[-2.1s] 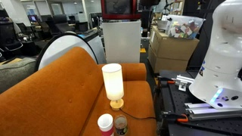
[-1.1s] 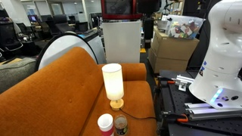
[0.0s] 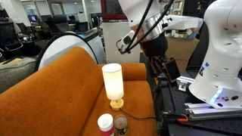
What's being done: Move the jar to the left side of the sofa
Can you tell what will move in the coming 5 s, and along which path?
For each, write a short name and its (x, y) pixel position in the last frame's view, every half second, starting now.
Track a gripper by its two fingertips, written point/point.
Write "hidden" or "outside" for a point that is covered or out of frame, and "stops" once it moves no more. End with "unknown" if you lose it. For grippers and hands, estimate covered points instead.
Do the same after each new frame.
gripper: (159, 74)/(172, 85) (158, 75)/(171, 85) (148, 94)/(159, 109) (144, 107)/(152, 124) (142, 107)/(151, 124) (132, 112)/(139, 128) (125, 118)/(129, 133) (123, 120)/(127, 134) (121, 120)/(124, 134) (122, 120)/(125, 134) (120, 121)/(122, 134)

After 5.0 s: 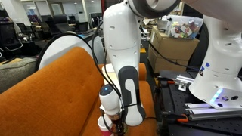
glass jar with dark label: (121, 126) (121, 127) (120, 125) (120, 122) (125, 123) (128, 131) hidden hidden hidden hidden hidden
gripper: (120, 121)/(122, 134) (120, 123)/(121, 134) (119, 126)/(120, 129) (122, 124)/(122, 126) (126, 123)/(126, 124) (129, 132)/(129, 134) outside outside outside outside outside

